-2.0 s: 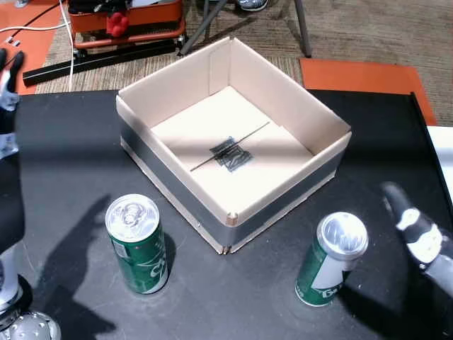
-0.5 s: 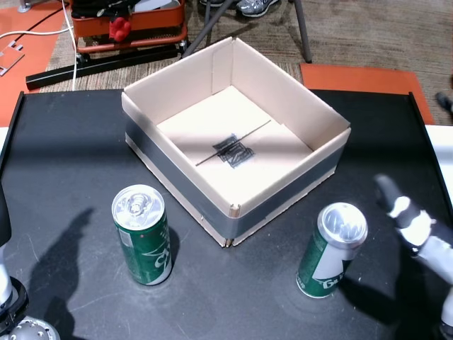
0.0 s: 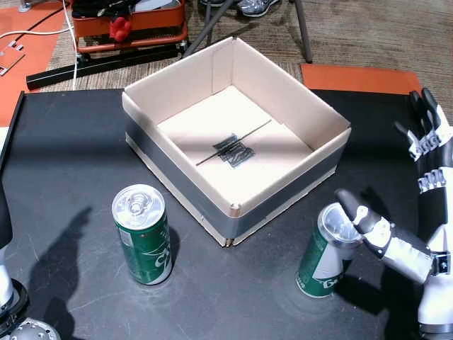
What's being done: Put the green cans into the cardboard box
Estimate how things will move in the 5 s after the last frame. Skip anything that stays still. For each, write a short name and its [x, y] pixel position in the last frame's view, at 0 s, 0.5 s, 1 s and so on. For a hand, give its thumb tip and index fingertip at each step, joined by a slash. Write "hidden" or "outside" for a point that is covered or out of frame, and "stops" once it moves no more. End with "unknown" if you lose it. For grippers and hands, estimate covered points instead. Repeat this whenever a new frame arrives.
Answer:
green soda can: [331, 250] [331, 250] [329, 250] [328, 250] [327, 250] [326, 248] [326, 246] [326, 244] [326, 242] [326, 239] [327, 236]
right robot hand: [339, 193]/[425, 90] [328, 198]/[406, 101] [309, 205]/[379, 110] [289, 212]/[352, 118] [281, 215]/[340, 124] [279, 218]/[335, 130] [277, 224]/[331, 142] [277, 232]/[329, 157] [277, 240]/[326, 172] [280, 240]/[328, 177] [285, 235]/[318, 186]

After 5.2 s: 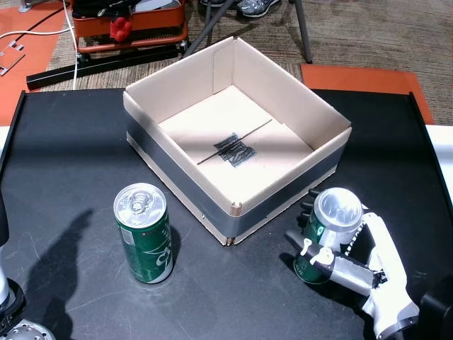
green soda can: [327, 236] [328, 234] [340, 237] [344, 239] [346, 236] [357, 226] [370, 214] [382, 188] [396, 18] hidden [209, 4]
green soda can: [144, 233] [144, 233] [144, 233] [144, 233] [144, 233] [144, 233] [143, 233] [146, 233] [135, 234] [150, 232] [154, 230]
left robot hand: outside outside outside outside outside outside outside [0, 255]/[0, 53] [0, 251]/[0, 48] [0, 251]/[0, 42] [0, 251]/[0, 43]
right robot hand: [287, 234]/[311, 192] [289, 232]/[311, 193] [293, 224]/[312, 210] [300, 215]/[318, 211] [303, 209]/[315, 203] [317, 197]/[325, 188] [333, 185]/[338, 173] [340, 166]/[349, 150] [334, 0]/[350, 0] outside [173, 23]/[170, 0]

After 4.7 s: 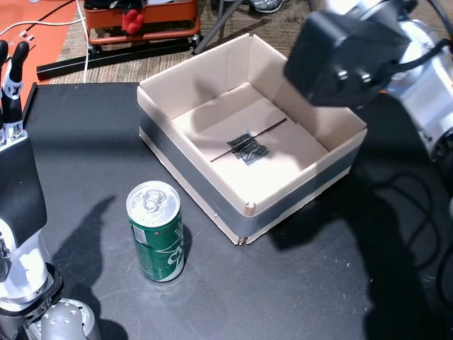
green soda can: hidden [209, 4] [263, 62] [262, 76] [248, 86] [249, 91] [248, 100] [247, 110] [246, 120] [250, 120] [239, 122]
green soda can: [156, 231] [152, 230] [142, 234] [144, 232] [144, 232] [144, 232] [146, 231] [148, 231] [150, 230] [154, 228] [142, 231]
left robot hand: [0, 251]/[0, 44] [0, 251]/[0, 42] [0, 251]/[0, 39] [0, 248]/[0, 35] [0, 248]/[0, 32] [0, 244]/[0, 25] [0, 244]/[0, 25] [0, 244]/[0, 25] [0, 244]/[0, 25] [0, 248]/[0, 34] [0, 248]/[0, 34]
right robot hand: outside [173, 23]/[170, 0] [236, 91]/[232, 34] [234, 105]/[229, 47] [220, 115]/[212, 57] [222, 120]/[213, 62] [218, 104]/[205, 59] [215, 88]/[197, 55] [211, 72]/[190, 52] [265, 73]/[255, 62] [360, 142]/[345, 130]

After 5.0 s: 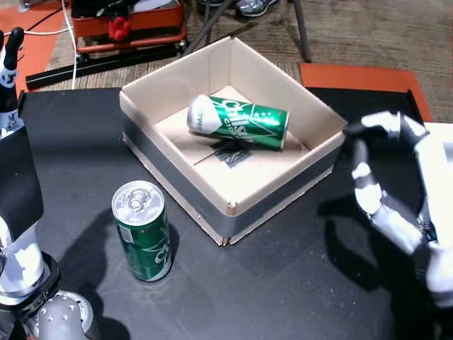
green soda can: [142, 231] [149, 229] [149, 229] [150, 230] [151, 230] [150, 230] [149, 230] [152, 231] [153, 231] stops
left robot hand: [0, 248]/[0, 34] [8, 259]/[16, 50] [89, 212]/[74, 42] [148, 181]/[117, 42] [167, 178]/[131, 52] [172, 179]/[137, 61] [178, 181]/[144, 70] [195, 200]/[164, 97] [197, 209]/[167, 111] [200, 221]/[172, 124] [191, 223]/[164, 135]
right robot hand: [360, 142]/[345, 130] [411, 201]/[374, 183] [421, 194]/[376, 180] [434, 191]/[383, 181] [446, 193]/[395, 184] [449, 194]/[401, 182] [452, 195]/[407, 179] [452, 195]/[412, 179] [452, 196]/[417, 181] [452, 197]/[421, 182] [452, 195]/[422, 177]

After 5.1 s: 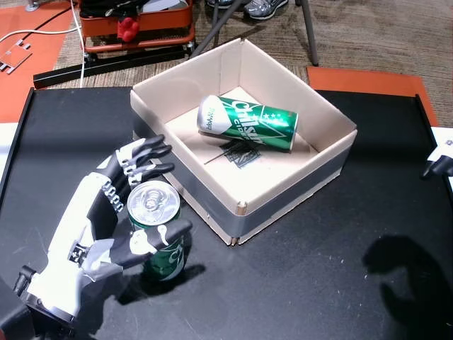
green soda can: [156, 231] [155, 230] [154, 228] [154, 226] [154, 223] [156, 224] [156, 224] [157, 227] [152, 235] [148, 241] [147, 241]
left robot hand: [190, 224]/[163, 137] [184, 211]/[160, 154] [184, 212]/[160, 155] [189, 219]/[169, 166] [195, 225]/[178, 178] [202, 227]/[185, 182] [200, 223]/[186, 180] [205, 229]/[188, 189] [206, 231]/[183, 204] [206, 230]/[179, 216] [201, 223]/[177, 215]
right robot hand: [452, 195]/[423, 176] [452, 195]/[425, 177] [452, 195]/[421, 178] [452, 195]/[421, 176] [452, 195]/[420, 175] [452, 193]/[418, 172] [452, 194]/[418, 175] [452, 197]/[421, 181] [452, 198]/[419, 183] [452, 197]/[416, 183] [452, 192]/[411, 178]

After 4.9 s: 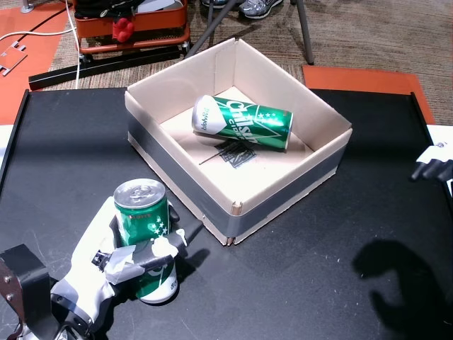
green soda can: [147, 241] [147, 240] [171, 190] [195, 137] [223, 70] [251, 4] [223, 110] [226, 122] [243, 141] [252, 152] [251, 152]
left robot hand: [202, 223]/[177, 215] [200, 222]/[177, 215] [187, 214]/[213, 172] [184, 191]/[246, 126] [216, 113]/[264, 63] [249, 34]/[283, 0] [230, 140]/[263, 89] [239, 156]/[266, 100] [236, 164]/[273, 91] [241, 163]/[281, 76] [277, 136]/[301, 27]
right robot hand: [452, 193]/[411, 178] [452, 191]/[412, 178] [451, 185]/[405, 171] [448, 180]/[398, 166] [441, 179]/[389, 166] [433, 177]/[381, 166] [443, 177]/[389, 170] [449, 163]/[398, 154] [449, 163]/[396, 155] [447, 163]/[395, 156] [444, 162]/[391, 158]

